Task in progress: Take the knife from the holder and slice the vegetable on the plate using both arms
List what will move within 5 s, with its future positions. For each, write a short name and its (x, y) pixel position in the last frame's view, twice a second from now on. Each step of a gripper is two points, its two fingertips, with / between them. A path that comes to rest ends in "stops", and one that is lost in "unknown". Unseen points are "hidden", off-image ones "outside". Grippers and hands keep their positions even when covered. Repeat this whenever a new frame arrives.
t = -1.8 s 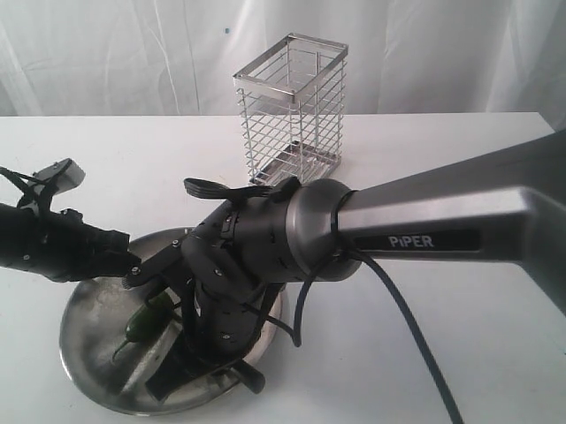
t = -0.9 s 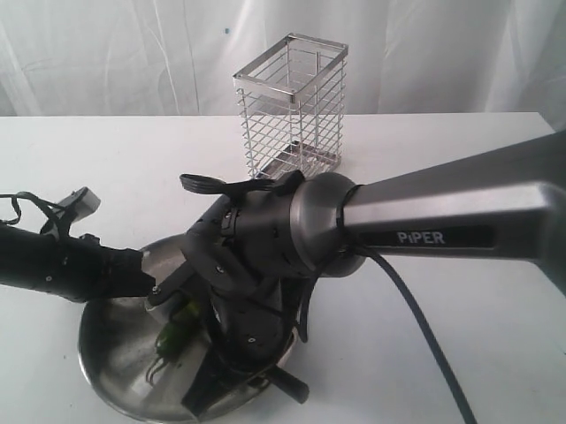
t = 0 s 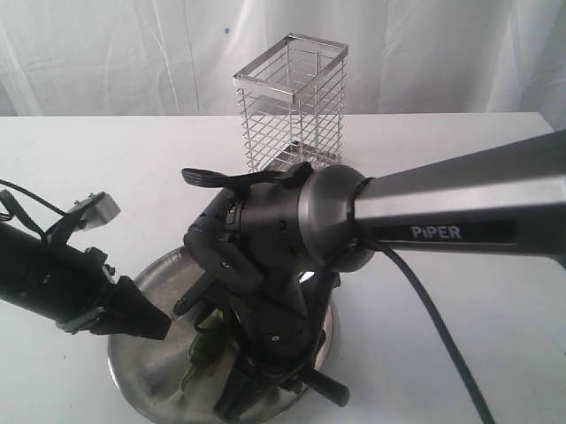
round steel plate: (221, 334) (222, 334) (222, 335) (224, 336) (229, 337) (233, 339) (233, 339) (233, 339) (238, 338) (245, 340) (249, 340)
black knife: (261, 352) (252, 351) (253, 353) (259, 356) (266, 358) (274, 361) (279, 363) (279, 364) (287, 369) (297, 374) (304, 377)
green cucumber with stem: (210, 337) (204, 332) (205, 334) (207, 337) (211, 340) (214, 343) (215, 344) (215, 344) (217, 347) stops
robot's left gripper: (152, 329)/(172, 326) (159, 350)/(187, 357) (167, 352)/(203, 358) (168, 348)/(202, 351) (191, 352)/(215, 353) (197, 352)/(218, 353) (197, 352)/(218, 353) (197, 352)/(218, 353) (199, 354)/(220, 355) stops
robot's right gripper: (296, 390)/(305, 376) (282, 388)/(291, 375) (282, 394)/(292, 381) (290, 397)/(300, 383) (294, 399)/(304, 385) (307, 404)/(316, 390) (313, 414)/(321, 400) (316, 420)/(324, 406) outside/(333, 416) outside/(346, 419) outside/(353, 422)

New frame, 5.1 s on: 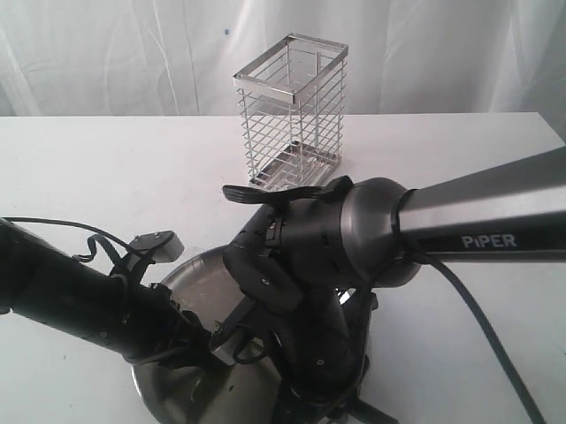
round steel plate: (250, 340) (255, 336) (270, 353) (269, 356) stops
black knife: (305, 378) (313, 375) (331, 389) (330, 368) (329, 348) (320, 351) (304, 369) (281, 383) (271, 391) (275, 389) (275, 389)
green cucumber with stem: (220, 348) (201, 334) (190, 327) (197, 341) (204, 356) (205, 362) stops
cucumber slice: hidden (236, 319) hidden hidden (272, 335) hidden hidden hidden hidden hidden hidden
robot's left gripper: (202, 357)/(224, 357) (190, 340)/(210, 338) (181, 334)/(201, 331) (192, 340)/(213, 340) (203, 360)/(222, 359) (195, 367)/(224, 362) (199, 334)/(234, 328) (168, 297)/(202, 287) (168, 297)/(202, 287) (168, 297)/(202, 287) (183, 298)/(198, 293)
robot's right gripper: outside/(355, 422) outside/(362, 419) outside (350, 409)/(357, 393) (364, 380)/(371, 365) (365, 368)/(372, 353) (339, 406)/(349, 392) outside/(313, 418) outside outside/(308, 416) outside/(305, 413)

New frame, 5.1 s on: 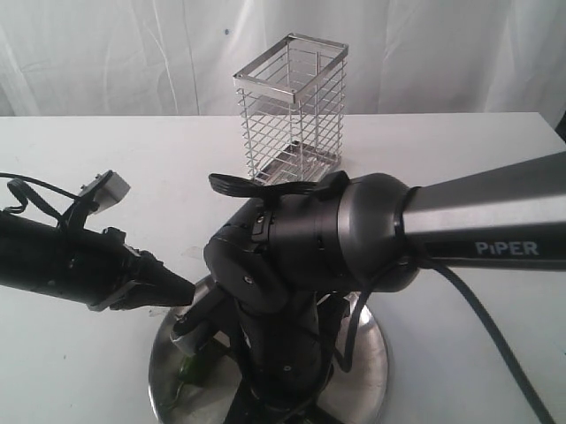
green cucumber with stem: (202, 363) (202, 363) (202, 363) (202, 363) (202, 363) (202, 363) (204, 364) (214, 367) (216, 371) (217, 370) (205, 361)
robot's left gripper: (188, 298)/(197, 295) (194, 302)/(202, 300) (194, 302)/(202, 300) (194, 302)/(202, 300) (191, 305)/(199, 303) (189, 312)/(197, 310) (195, 315)/(202, 313) (199, 333)/(207, 330) (206, 336)/(214, 334) (216, 327)/(224, 326) (213, 328)/(220, 327)
robot's right gripper: outside/(304, 413) outside/(303, 415) outside/(299, 413) outside/(295, 414) outside/(297, 418) outside/(297, 418) outside/(297, 418) outside outside outside/(315, 420) (292, 419)/(301, 405)

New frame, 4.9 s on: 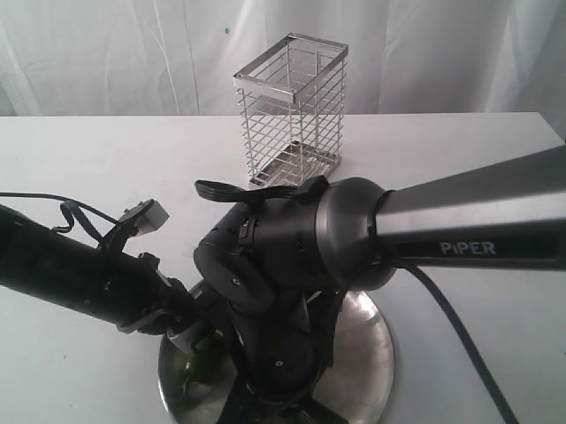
black knife: (273, 382) (275, 386) (276, 387) (278, 388) (290, 390) (296, 393) (293, 397) (292, 397) (291, 393) stops
green cucumber with stem: (205, 361) (207, 362) (208, 363) (213, 370) (227, 377) (231, 384) (225, 390) stops
robot's left gripper: (213, 328)/(221, 327) (213, 328)/(220, 328) (211, 326)/(219, 326) (205, 327)/(214, 327) (219, 343)/(227, 341) (220, 344)/(228, 343) (207, 350)/(215, 350) (207, 351)/(215, 351) (207, 355)/(215, 356) stops
robot's right gripper: (291, 420)/(301, 405) outside/(309, 413) outside/(309, 414) outside/(310, 414) outside/(331, 421) outside/(348, 415) outside/(337, 417) outside/(337, 419) outside/(335, 406) outside/(333, 391) (319, 421)/(336, 379)

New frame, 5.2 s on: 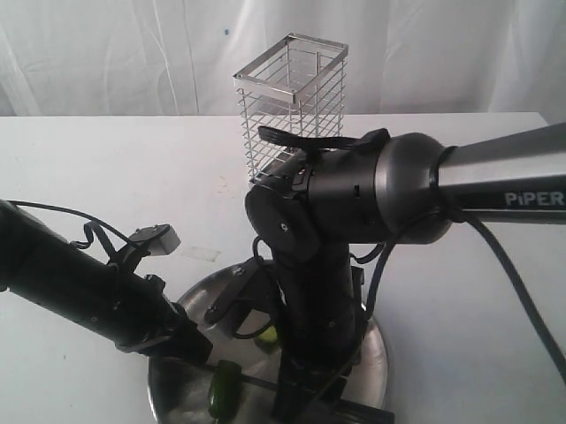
black knife: (290, 391) (290, 391) (290, 391) (290, 391) (290, 391) (290, 390) (290, 385) (302, 388) (323, 384) (336, 360) (319, 334)
green cucumber with stem: (225, 390) (225, 390) (225, 390) (225, 390) (226, 390) (226, 388) (229, 382) (235, 384) (238, 387) (227, 388) (221, 387)
cucumber slice: (229, 367) (229, 367) (229, 367) (229, 367) (230, 366) (231, 365) (235, 360) (243, 362) (260, 355) (277, 329) (293, 328)
robot's left gripper: (207, 355)/(215, 356) (207, 355)/(215, 356) (207, 356)/(215, 356) (207, 356)/(215, 356) (206, 356)/(215, 356) (206, 355)/(214, 356) (205, 348)/(213, 349) (206, 362)/(215, 362) (213, 368)/(221, 367) (210, 327)/(218, 328) (219, 309)/(226, 310)
robot's right gripper: (323, 420)/(339, 379) outside/(325, 386) (320, 413)/(334, 371) (323, 420)/(337, 378) (328, 420)/(338, 392) (329, 422)/(337, 397) (331, 418)/(336, 401) (336, 422)/(341, 406) outside/(395, 416) (379, 401)/(386, 384) (358, 374)/(366, 358)

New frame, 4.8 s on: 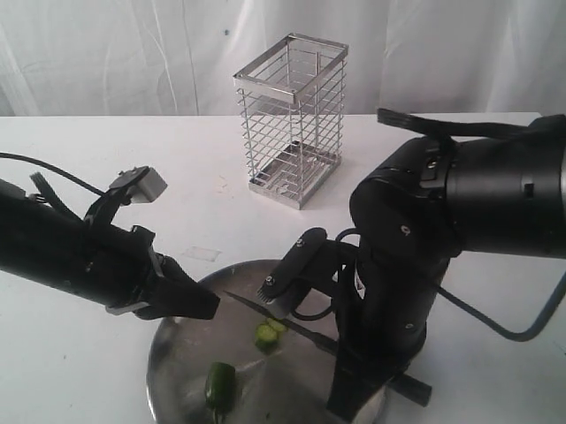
black knife: (325, 344) (310, 321) (274, 337) (278, 337) (282, 337) stops
cucumber slice: (277, 324) (317, 335) hidden hidden hidden (319, 332) stops
robot's left gripper: (214, 309)/(222, 310) (221, 309)/(228, 310) (215, 298)/(222, 300) (207, 287)/(214, 289) (158, 234)/(167, 237) outside/(2, 266) outside stops
robot's right gripper: (365, 383)/(373, 366) (347, 363)/(356, 348) (291, 381)/(304, 370) (267, 380)/(294, 366) (248, 292)/(283, 277) (378, 249)/(378, 249) outside outside outside outside outside

